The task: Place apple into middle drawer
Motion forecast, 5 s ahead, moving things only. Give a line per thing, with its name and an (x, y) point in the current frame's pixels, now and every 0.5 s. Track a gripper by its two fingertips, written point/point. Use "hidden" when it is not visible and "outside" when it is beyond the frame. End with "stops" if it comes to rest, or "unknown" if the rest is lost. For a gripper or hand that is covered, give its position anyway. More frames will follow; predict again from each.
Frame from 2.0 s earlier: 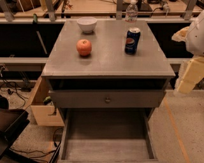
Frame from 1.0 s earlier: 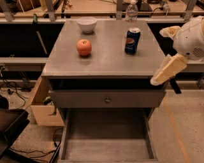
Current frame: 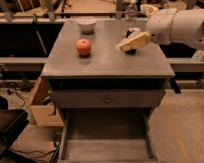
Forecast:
red apple: (84, 48) (84, 48) (84, 48) (84, 48) (84, 48) (84, 48) (84, 48) (82, 48) (81, 48) (80, 43) (82, 41)
robot gripper with yellow fingers: (141, 7)/(117, 49) (125, 15)/(102, 51) (110, 24)/(86, 53) (99, 29)/(76, 54) (88, 33)/(67, 55) (88, 35)/(68, 55) (87, 37)/(70, 54) (81, 40)/(71, 51) (79, 41)/(71, 50) (78, 36)/(70, 47) (81, 33)/(71, 46)

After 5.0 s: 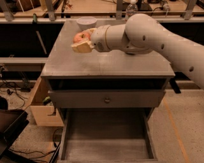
red apple: (82, 41) (94, 64) (109, 100) (115, 119) (114, 121) (111, 121) (108, 122) (105, 128) (100, 137) (99, 137) (96, 138)
robot gripper with yellow fingers: (81, 33)/(71, 46) (91, 55)/(82, 71) (106, 89)/(98, 107) (113, 109)/(104, 125) (112, 111)/(103, 127) (109, 112)/(101, 127) (105, 113)/(99, 128) (100, 120)/(98, 135) (95, 130)/(95, 144) (94, 130)/(93, 144) (92, 131)/(90, 145)

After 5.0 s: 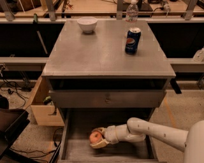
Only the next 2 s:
red apple: (96, 138) (96, 138) (96, 138) (94, 142) (90, 152)
robot gripper with yellow fingers: (92, 131)/(90, 145) (92, 131)/(90, 145) (91, 132)/(90, 145) (92, 130)/(91, 149) (95, 125)/(93, 157)

